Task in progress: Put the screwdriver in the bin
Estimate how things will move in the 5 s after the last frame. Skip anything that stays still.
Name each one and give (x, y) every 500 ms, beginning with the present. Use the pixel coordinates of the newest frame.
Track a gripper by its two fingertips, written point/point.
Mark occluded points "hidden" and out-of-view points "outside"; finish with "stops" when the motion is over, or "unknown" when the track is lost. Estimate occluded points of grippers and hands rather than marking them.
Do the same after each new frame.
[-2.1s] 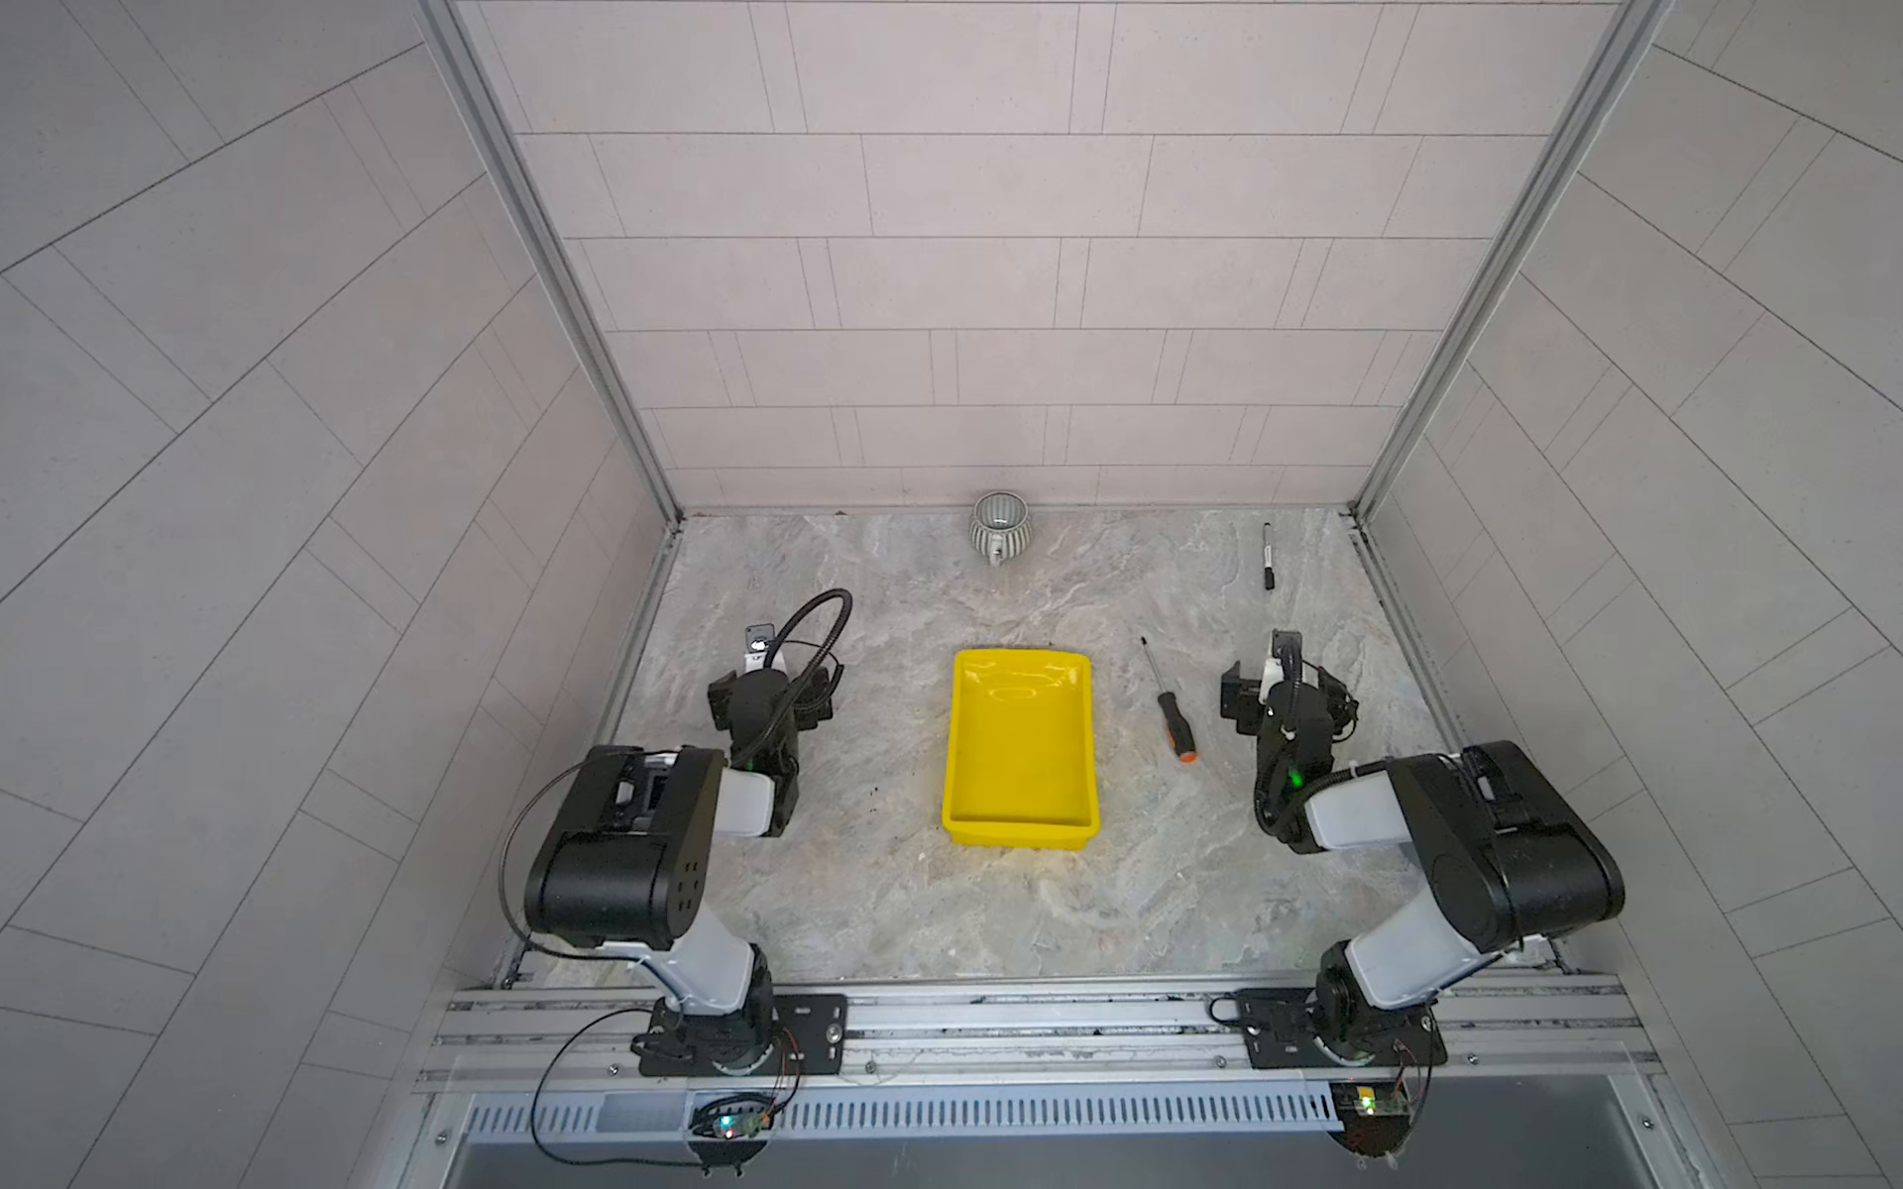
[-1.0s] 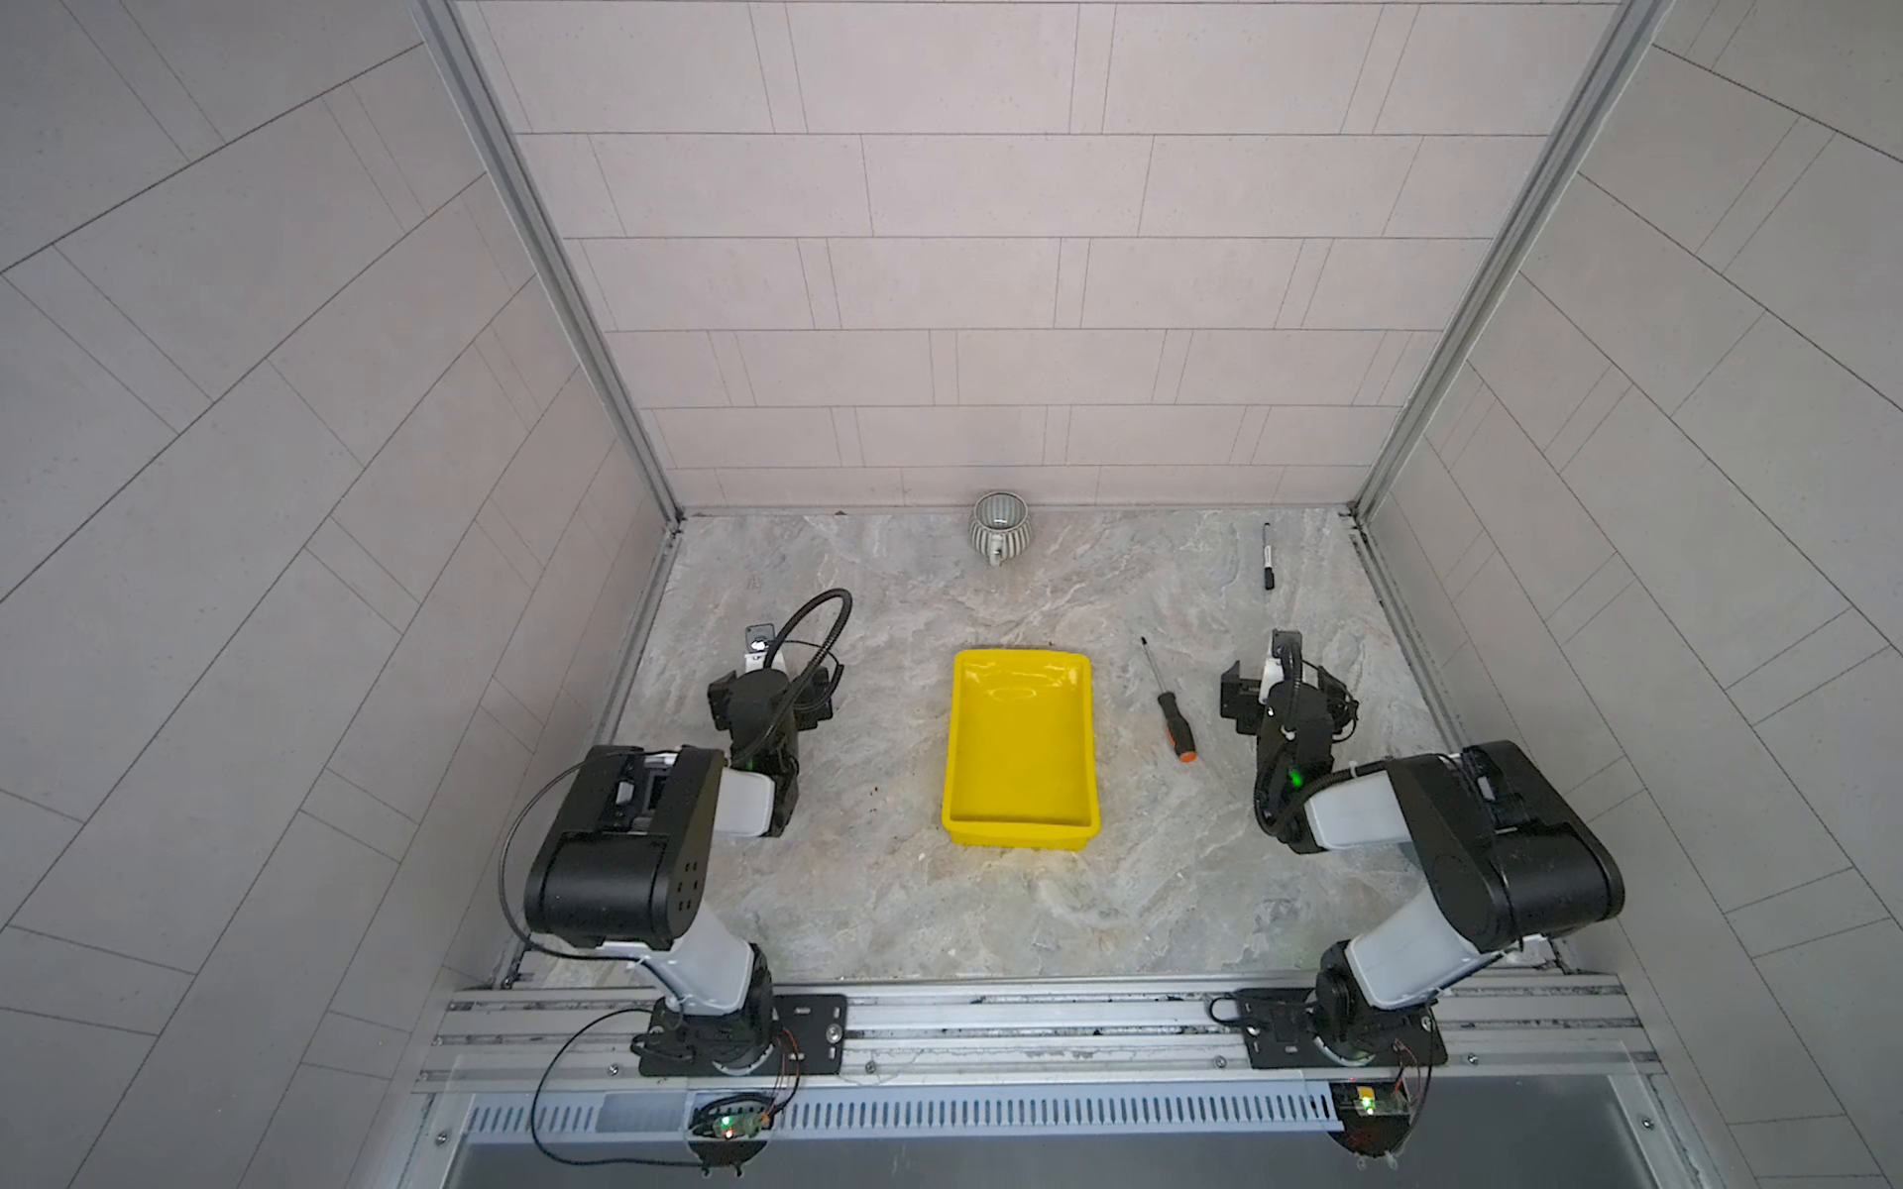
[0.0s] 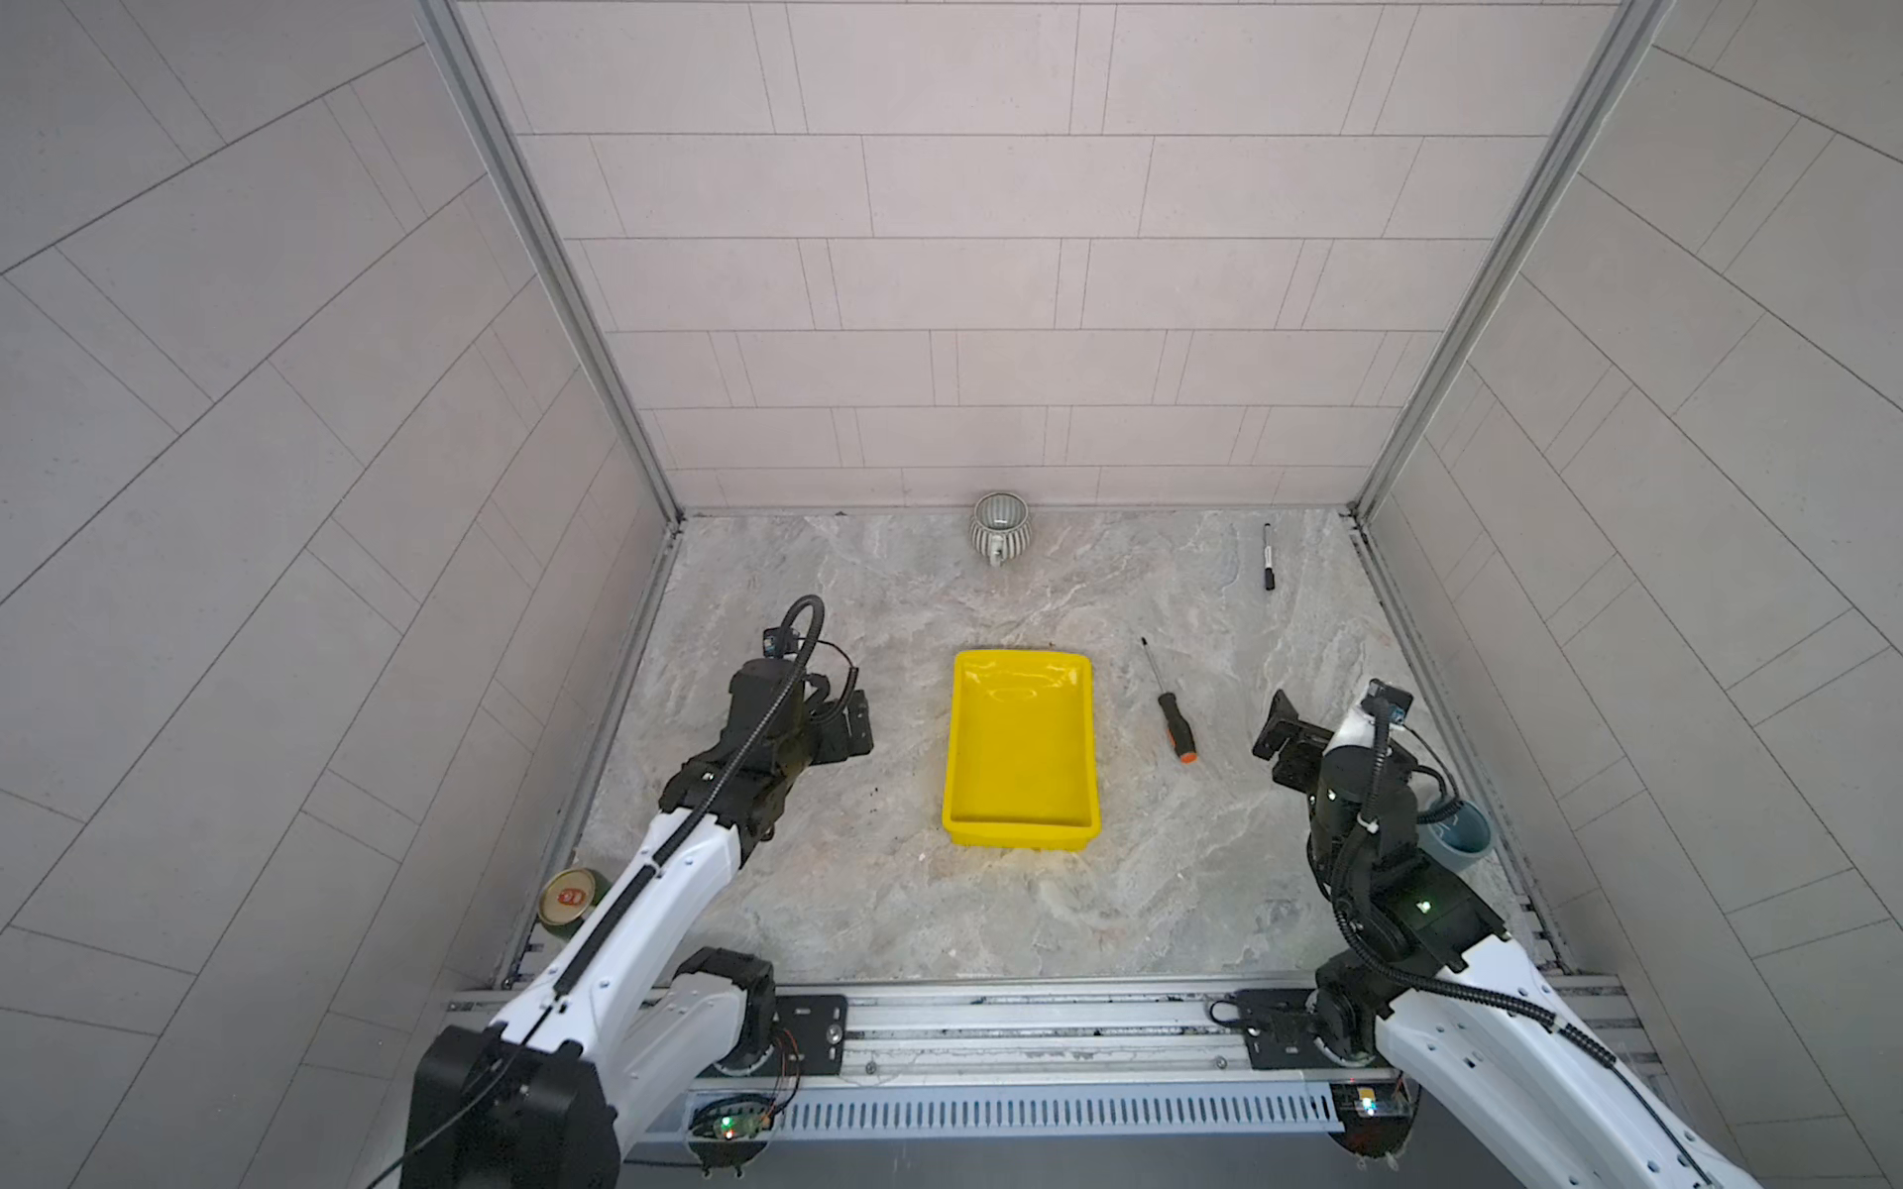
black and orange screwdriver: (1171, 713) (1171, 713) (1171, 713) (1171, 713) (1171, 713) (1171, 713) (1135, 717) (1040, 728) (1008, 741) (988, 757) (989, 759)
left gripper: (791, 690)/(862, 696) (794, 725)/(849, 728) (761, 764)/(808, 756) (755, 777)/(797, 773) (765, 773)/(807, 775) (779, 761)/(839, 758) (772, 753)/(848, 749) (754, 749)/(841, 743) stops
right gripper: (1279, 696)/(1353, 722) (1242, 745)/(1297, 761) (1227, 713)/(1269, 728) (1197, 710)/(1234, 716) (1164, 722)/(1199, 719) (1160, 723)/(1191, 719) (1124, 738)/(1153, 732) (1030, 768)/(1060, 765) (994, 775)/(1024, 772) (973, 783)/(1003, 782) (979, 785)/(1009, 780)

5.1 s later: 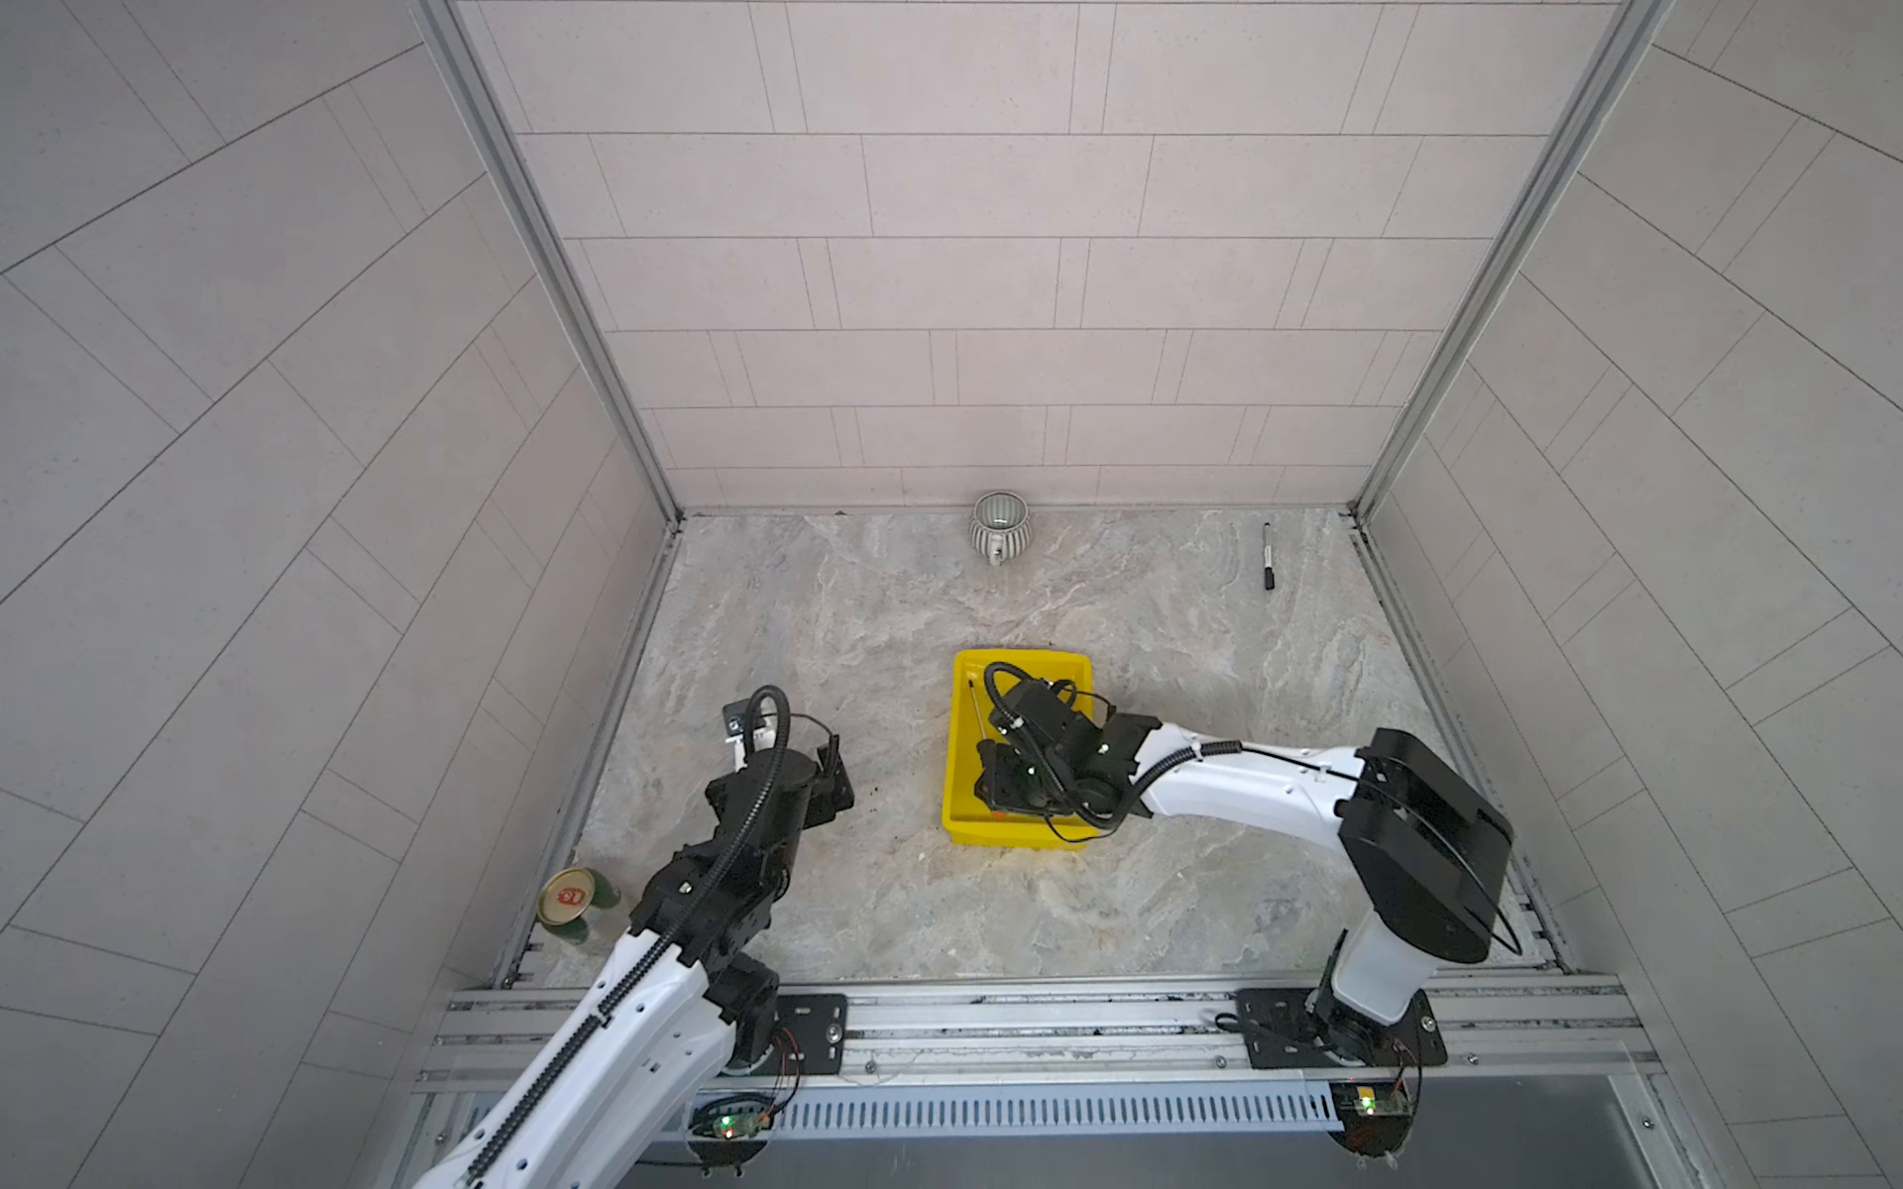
left gripper: (743, 749)/(836, 740) (743, 749)/(836, 740) (743, 749)/(836, 740) (745, 749)/(837, 740) (748, 749)/(840, 740) (752, 749)/(844, 740) (752, 749)/(844, 740) (752, 749)/(844, 740) (759, 742)/(853, 733) (751, 722)/(856, 720) (736, 699)/(852, 703)
right gripper: (981, 785)/(1011, 779) (986, 786)/(1016, 775) (972, 781)/(1007, 772) (987, 756)/(1027, 751) (1096, 707)/(1147, 709) (1249, 670)/(1329, 681) (1239, 677)/(1343, 687) (1242, 664)/(1344, 676) (1238, 667)/(1344, 688) stops

